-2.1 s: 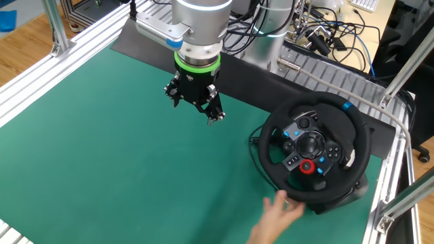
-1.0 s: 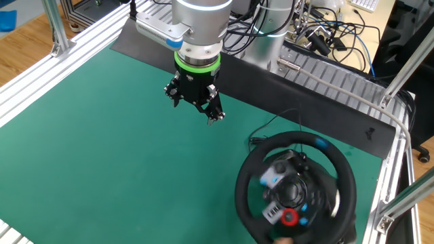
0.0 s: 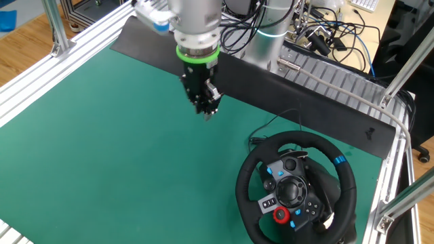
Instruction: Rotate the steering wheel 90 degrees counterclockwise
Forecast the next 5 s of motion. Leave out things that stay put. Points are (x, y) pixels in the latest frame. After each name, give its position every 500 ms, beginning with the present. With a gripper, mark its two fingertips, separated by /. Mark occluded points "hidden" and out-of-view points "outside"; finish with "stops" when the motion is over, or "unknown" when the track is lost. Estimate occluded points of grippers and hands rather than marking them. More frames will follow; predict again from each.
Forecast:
black two-finger gripper: (197, 113)/(206, 121) (216, 108)/(221, 113) (237, 100)/(239, 104) (249, 93)/(251, 96) (257, 88)/(258, 91) (258, 100)/(259, 104) (257, 103)/(259, 106) (257, 106)/(259, 109) (257, 108)/(258, 112) (253, 106)/(261, 114) (249, 104)/(263, 117)

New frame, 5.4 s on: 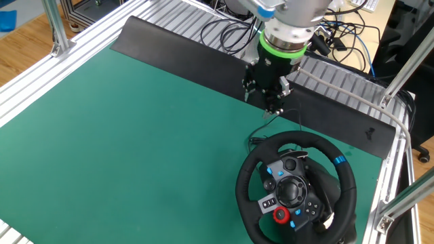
black two-finger gripper: (245, 102)/(264, 119) (247, 95)/(272, 123) (259, 95)/(278, 125) (275, 95)/(283, 123) (280, 103)/(285, 130) (285, 112)/(288, 136) (288, 121)/(290, 144) (294, 129)/(294, 143) (302, 133)/(302, 146) stops

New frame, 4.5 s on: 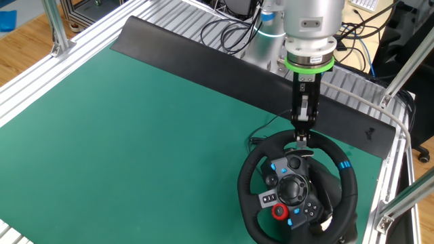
black two-finger gripper: (301, 134)/(302, 148) (301, 134)/(302, 148) (301, 134)/(302, 148) (301, 134)/(302, 148) (300, 135)/(301, 149) (295, 137)/(297, 152) (287, 140)/(291, 156) (289, 137)/(292, 150) (296, 135)/(297, 145) (303, 134)/(304, 141) (305, 134)/(305, 141)

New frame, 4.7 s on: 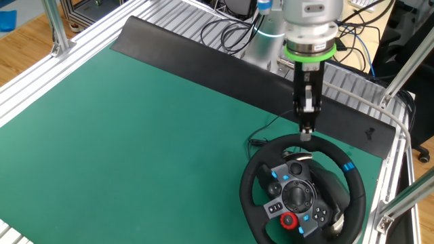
black two-finger gripper: (304, 134)/(305, 140) (305, 135)/(306, 141) (305, 135)/(306, 142) (303, 135)/(304, 142) (300, 135)/(301, 141) (297, 134)/(298, 140) (294, 134)/(295, 138) (296, 134)/(297, 139) (300, 134)/(302, 142) (303, 136)/(307, 147) (301, 136)/(305, 148)

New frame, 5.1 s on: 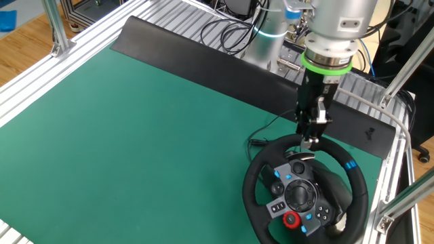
black two-finger gripper: (301, 136)/(305, 148) (298, 137)/(303, 150) (288, 140)/(293, 152) (280, 142)/(286, 155) (281, 140)/(289, 155) (285, 135)/(295, 155) (290, 134)/(301, 156) (290, 134)/(301, 155) (290, 134)/(301, 155) (295, 132)/(307, 154) (303, 133)/(314, 155)

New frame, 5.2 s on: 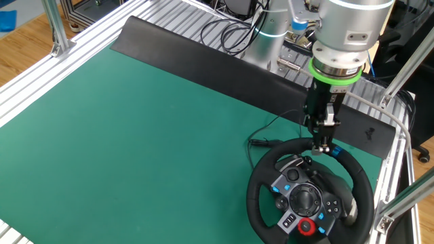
black two-finger gripper: (306, 134)/(317, 157) (310, 138)/(317, 157) (303, 139)/(309, 156) (298, 140)/(305, 158) (300, 137)/(309, 158) (311, 133)/(319, 155) (315, 136)/(321, 152) (313, 136)/(317, 152) (304, 139)/(309, 155) (300, 143)/(306, 161) (303, 141)/(311, 163)

